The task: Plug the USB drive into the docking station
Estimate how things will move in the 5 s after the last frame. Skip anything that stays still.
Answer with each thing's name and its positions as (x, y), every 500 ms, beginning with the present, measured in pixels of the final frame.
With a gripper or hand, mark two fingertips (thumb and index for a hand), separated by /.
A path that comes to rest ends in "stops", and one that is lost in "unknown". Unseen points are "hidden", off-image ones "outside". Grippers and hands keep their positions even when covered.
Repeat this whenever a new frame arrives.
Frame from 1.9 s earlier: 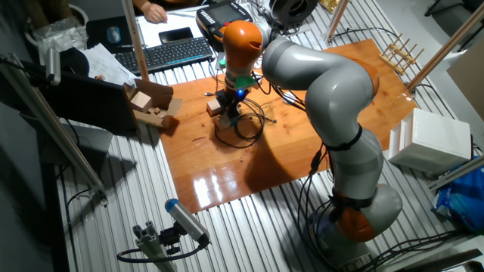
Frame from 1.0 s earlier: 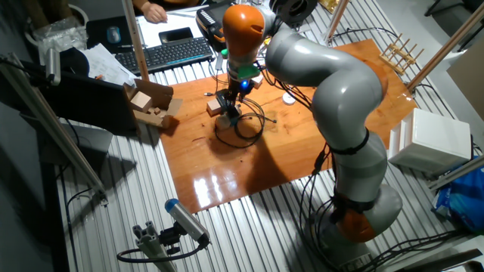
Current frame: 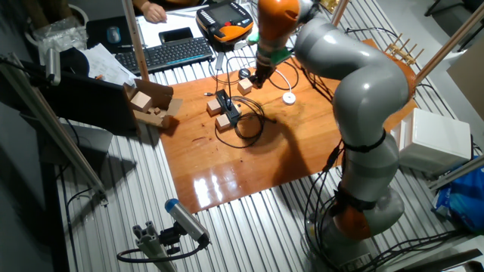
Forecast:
human hand: (166, 17)/(163, 22) (176, 23)/(173, 29) (191, 38)/(188, 44) (188, 42)/(184, 51) (188, 39)/(185, 50) (200, 36)/(199, 46) (188, 29)/(186, 40) (149, 25)/(144, 33) (122, 33)/(116, 39) stops
gripper: (258, 88)/(258, 88) (270, 85)/(270, 85) stops

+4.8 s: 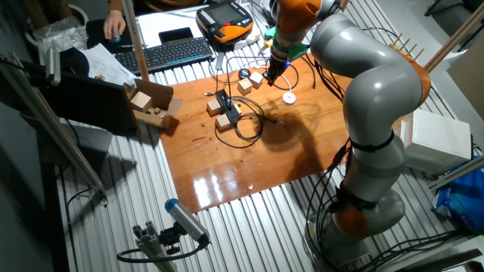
human hand: (122, 33)/(116, 39) (122, 33)/(116, 39) (157, 36)/(152, 42) (191, 38)/(188, 45) (186, 40)/(181, 49) (185, 41)/(180, 51) (198, 36)/(199, 45) (200, 36)/(199, 46) (178, 34)/(175, 39) (123, 29)/(116, 34) (122, 32)/(116, 37)

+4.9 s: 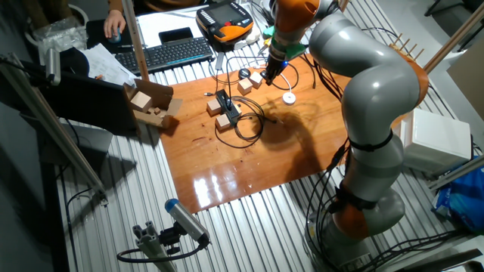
human hand: (122, 32)/(116, 37) (122, 32)/(116, 37) (122, 32)/(116, 37) (127, 32)/(121, 38) (151, 34)/(146, 40) (175, 36)/(172, 42) (190, 37)/(187, 44) (190, 36)/(187, 45) (190, 34)/(188, 46) (190, 35)/(187, 47) (196, 34)/(193, 46)

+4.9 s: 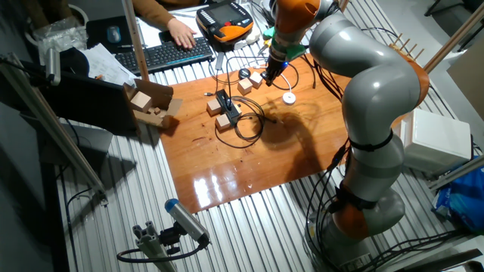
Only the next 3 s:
human hand: (197, 33)/(194, 45) (191, 36)/(190, 49) (161, 32)/(157, 42) (130, 27)/(124, 34) (122, 32)/(116, 38) stops

